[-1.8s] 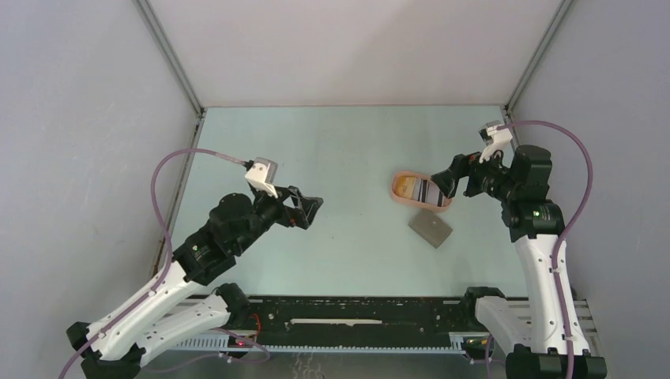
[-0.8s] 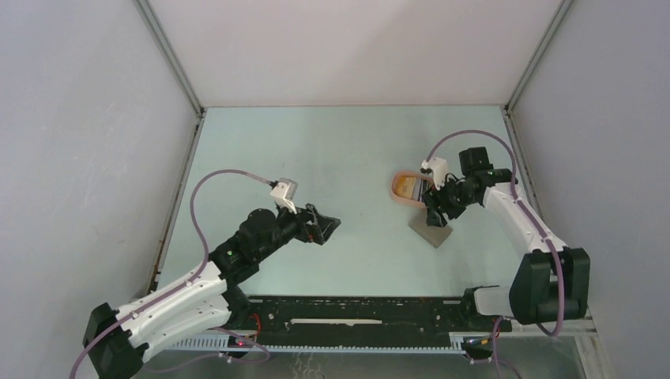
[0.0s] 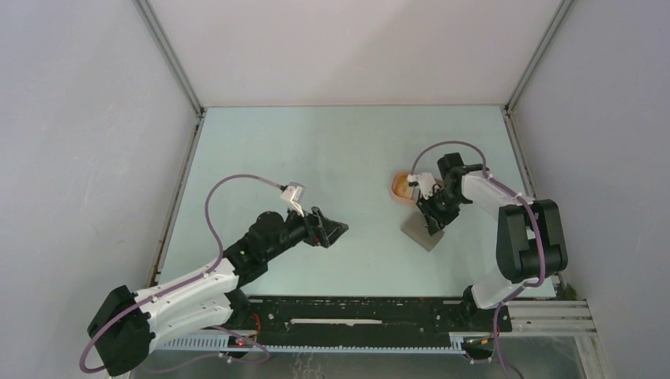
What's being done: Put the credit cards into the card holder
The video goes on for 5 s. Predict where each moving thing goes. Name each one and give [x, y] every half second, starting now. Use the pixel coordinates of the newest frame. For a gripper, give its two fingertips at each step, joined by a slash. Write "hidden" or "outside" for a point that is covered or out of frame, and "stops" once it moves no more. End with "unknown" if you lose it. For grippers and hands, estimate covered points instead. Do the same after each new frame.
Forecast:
grey-brown folding card holder: [423, 231] [376, 259] [376, 260] [376, 260] [376, 260] [375, 259] [373, 256] [371, 253] [370, 250] stops
robot's left gripper: [330, 220]/[347, 225] [328, 232]/[342, 234] [329, 240]/[337, 241] [338, 247]/[343, 247] [348, 254]/[352, 254] [357, 251]/[360, 251] [366, 249]/[366, 249] [360, 239]/[366, 240] [348, 245]/[362, 245] [348, 245]/[358, 243] [331, 243]/[343, 241]
robot's right gripper: [430, 233]/[436, 228] [385, 257]/[388, 248] [385, 258]/[376, 240] [382, 258]/[376, 247] [380, 256]/[378, 252] [379, 253]/[378, 250] [376, 248]/[376, 246] [377, 241]/[377, 240] [371, 231]/[372, 230] [373, 229]/[373, 228] [380, 227]/[380, 226]

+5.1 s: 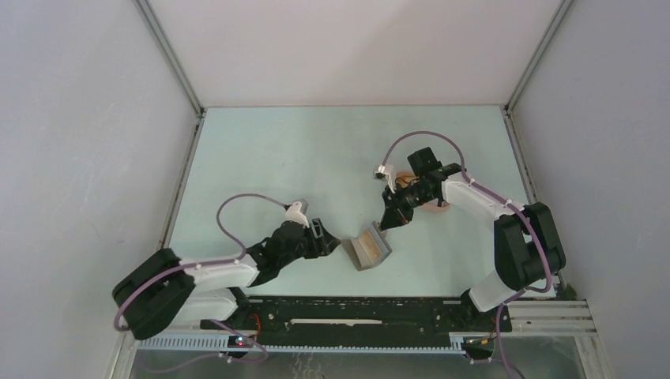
robot's left gripper: [324, 242]/[338, 240] [336, 234]/[347, 235] [352, 239]/[362, 240] [352, 244]/[360, 244] [348, 246]/[357, 247] [352, 255]/[361, 256] [358, 255]/[367, 257] [358, 255]/[367, 256] [352, 249]/[362, 251] [353, 251]/[362, 252] [353, 255]/[361, 254]
robot's right gripper: [381, 227]/[381, 226] [378, 227]/[378, 227] [381, 227]/[381, 226] [395, 237]/[396, 236] [399, 242]/[404, 236] [399, 232]/[407, 222] [401, 222]/[408, 212] [389, 242]/[389, 229] [380, 255]/[380, 253] [385, 256]/[385, 256] [385, 256]/[385, 256]

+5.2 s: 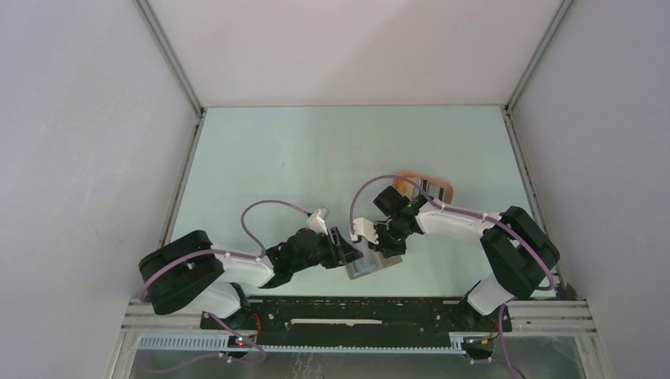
robot's left gripper: [354, 255]/[362, 254] [355, 255]/[363, 253] [357, 254]/[365, 252] [358, 253]/[364, 252] [353, 253]/[360, 252] [347, 249]/[357, 249] [347, 254]/[358, 254] [337, 251]/[350, 252] [328, 219]/[347, 226] [306, 205]/[332, 215] [297, 204]/[325, 215]
robot's right gripper: [385, 256]/[385, 256] [385, 256]/[385, 256] [386, 256]/[386, 255] [394, 245]/[394, 239] [381, 245]/[381, 243] [378, 252]/[378, 252] [373, 255]/[373, 254] [378, 245]/[378, 244] [403, 201]/[411, 189] [412, 176]/[431, 172] [418, 177]/[432, 183]

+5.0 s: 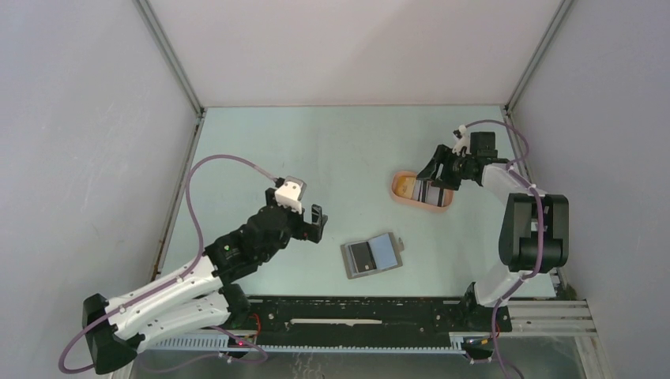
robot's right gripper: [418, 177]/[432, 183] [418, 181]/[430, 187] [416, 183]/[425, 189] [411, 183]/[419, 189] [407, 181]/[414, 189] [406, 182]/[412, 189] [411, 181]/[416, 188] [416, 185]/[419, 188] [420, 187]/[420, 187] [425, 187]/[425, 187] [426, 188]/[427, 189]

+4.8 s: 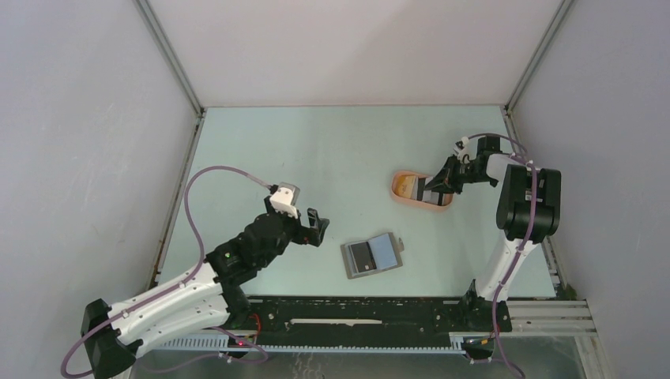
white card with black stripe: [428, 192] [428, 192] [431, 190] [428, 192] [403, 206] [385, 217] [382, 221] [379, 227] [370, 234] [362, 244] [363, 250]
robot's left gripper: [300, 211]/[327, 219] [300, 211]/[327, 219] [301, 211]/[327, 219] [311, 216]/[335, 225] [338, 215]/[355, 225] [355, 216]/[364, 223] [366, 218]/[372, 225] [373, 222]/[373, 222] [359, 232]/[359, 232] [355, 241]/[355, 241] [358, 246]/[358, 246]
robot's right gripper: [426, 188]/[426, 188] [427, 188]/[428, 189] [431, 190]/[431, 190] [441, 181]/[441, 181] [398, 200]/[398, 200] [387, 217]/[387, 217] [384, 220]/[384, 220] [381, 226]/[380, 225] [390, 233]/[390, 218] [387, 247]/[387, 246] [392, 250]/[392, 249]

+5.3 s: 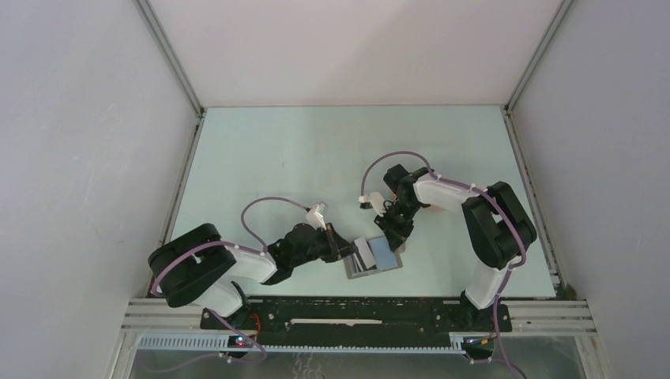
white card with black stripe: [363, 253] [363, 253] [363, 251] [365, 253] [368, 254] [370, 255] [375, 256] [378, 255] stops
robot's left gripper: [357, 247]/[357, 247] [357, 247]/[357, 247] [357, 245]/[357, 245] [360, 247]/[360, 247] [358, 249]/[358, 249] [362, 249]/[362, 249] [366, 252]/[366, 252] [368, 251]/[368, 251] stops

